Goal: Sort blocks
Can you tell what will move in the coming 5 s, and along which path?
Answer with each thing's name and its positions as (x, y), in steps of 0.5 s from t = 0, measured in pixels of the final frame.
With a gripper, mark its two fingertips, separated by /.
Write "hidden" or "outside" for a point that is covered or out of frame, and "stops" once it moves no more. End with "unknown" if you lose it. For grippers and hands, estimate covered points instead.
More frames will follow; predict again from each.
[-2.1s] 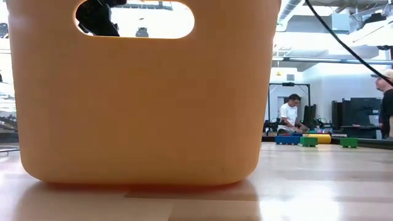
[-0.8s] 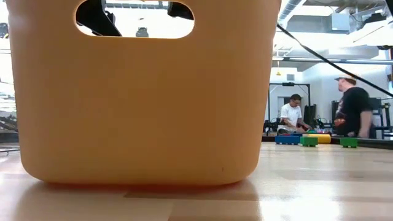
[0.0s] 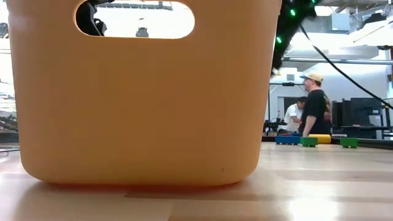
yellow cylinder block: (319, 139) (319, 139) (319, 139) (319, 139) (319, 139) (319, 139) (319, 136) (314, 125) hidden hidden hidden
left gripper: (112, 69)/(119, 66) (112, 69)/(119, 66) (113, 67)/(120, 65) (113, 67)/(120, 64) (112, 67)/(119, 65) (112, 68)/(119, 65) (111, 69)/(118, 66) (111, 69)/(118, 66) (138, 54)/(144, 50) (158, 18)/(155, 9) (165, 23)/(162, 11)
right gripper: (263, 85)/(269, 82) (287, 113)/(294, 112) (298, 125)/(303, 123) (306, 132)/(310, 130) (308, 132)/(313, 130) (313, 134)/(316, 133) (319, 141)/(322, 139) (314, 130)/(316, 127) (255, 64)/(259, 62) (203, 15)/(206, 12) (177, 0)/(180, 0)

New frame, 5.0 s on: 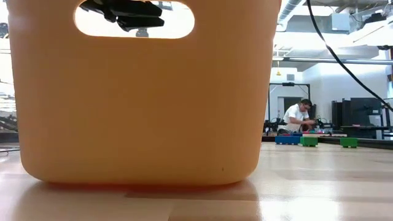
yellow cylinder block: hidden (158, 2) (161, 3) (157, 9) (120, 7) (88, 2) hidden hidden hidden hidden hidden
left gripper: (165, 23)/(162, 11) (169, 11)/(165, 6) (170, 5)/(161, 9) (160, 15)/(159, 21) (123, 14)/(121, 14) (84, 20)/(78, 17) (60, 53)/(54, 52) (61, 95)/(55, 94) (67, 120)/(60, 118) (70, 126)/(56, 124) (91, 103)/(78, 101)
right gripper: (178, 0)/(182, 0) (159, 0)/(162, 0) outside outside outside outside (236, 52)/(243, 49) (231, 46)/(237, 43) (222, 43)/(228, 40) (221, 43)/(227, 40) (227, 43)/(233, 40)

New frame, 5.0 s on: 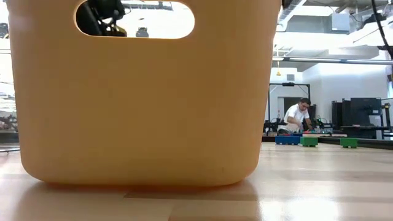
left gripper: (92, 101)/(80, 99) (95, 98)/(86, 97) (99, 98)/(89, 97) (101, 96)/(91, 95) (101, 95)/(92, 94) (102, 93)/(93, 92) (103, 92)/(94, 91) (102, 93)/(93, 92) (101, 95)/(92, 94) stops
right gripper: (227, 43)/(233, 40) (253, 83)/(259, 81) (233, 107)/(239, 106) (213, 123)/(221, 121) (202, 134)/(210, 132) (198, 139)/(206, 138) (196, 141)/(204, 140) (196, 142)/(203, 141) (193, 138)/(200, 137) (188, 136)/(194, 135) (184, 135)/(190, 134)

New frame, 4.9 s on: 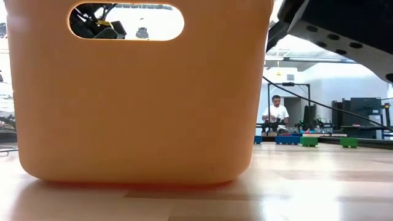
left gripper: (100, 97)/(91, 96) (100, 97)/(90, 96) (99, 98)/(90, 97) (99, 98)/(90, 97) (102, 95)/(93, 94) (132, 72)/(126, 70) (155, 58)/(152, 54) (166, 48)/(165, 43) (169, 45)/(168, 41) (163, 52)/(161, 46) (138, 62)/(135, 56)
right gripper: (184, 135)/(190, 134) (183, 138)/(189, 137) (183, 141)/(189, 140) (188, 141)/(194, 140) (196, 120)/(202, 119) (200, 71)/(206, 69) (187, 49)/(192, 46) (177, 43)/(180, 40) (174, 42)/(178, 38) (190, 45)/(194, 39) (208, 49)/(213, 44)

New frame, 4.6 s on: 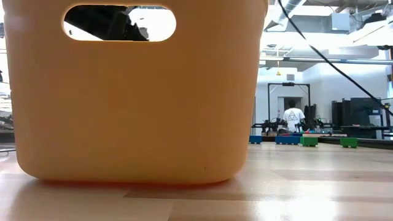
left gripper: (161, 54)/(160, 48) (132, 63)/(128, 59) (104, 73)/(97, 69) (87, 91)/(78, 88) (81, 110)/(70, 107) (97, 101)/(85, 98) (141, 81)/(131, 78) (169, 71)/(161, 68) (175, 72)/(167, 69) (172, 77)/(164, 74) (175, 72)/(168, 69)
right gripper: (193, 46)/(198, 40) (211, 50)/(217, 45) (229, 54)/(235, 50) (238, 55)/(244, 51) (239, 54)/(246, 51) (239, 54)/(246, 51) (248, 75)/(253, 72) (260, 74)/(259, 71) (267, 88)/(259, 82) (280, 110)/(277, 107) (259, 127)/(255, 125)

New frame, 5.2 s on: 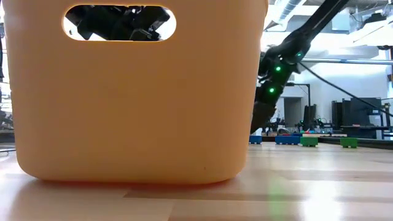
blue toy brick: (254, 139) (254, 139) (252, 139) hidden hidden hidden hidden hidden hidden hidden (159, 26)
left gripper: (177, 71)/(170, 68) (174, 74)/(167, 71) (173, 72)/(166, 69) (173, 63)/(168, 59) (176, 55)/(172, 51) (173, 53)/(170, 48) (149, 52)/(146, 47) (138, 49)/(136, 45) (146, 18)/(139, 8) (147, 21)/(142, 11) (149, 25)/(146, 14)
right gripper: (251, 134)/(247, 132) (251, 144)/(247, 142) (251, 144)/(248, 142) (249, 98)/(246, 96) (213, 62)/(210, 60) (196, 49)/(194, 46) (193, 48)/(191, 45) (193, 46)/(191, 43) (184, 42)/(182, 38) (172, 40)/(170, 35) (159, 37)/(158, 32)

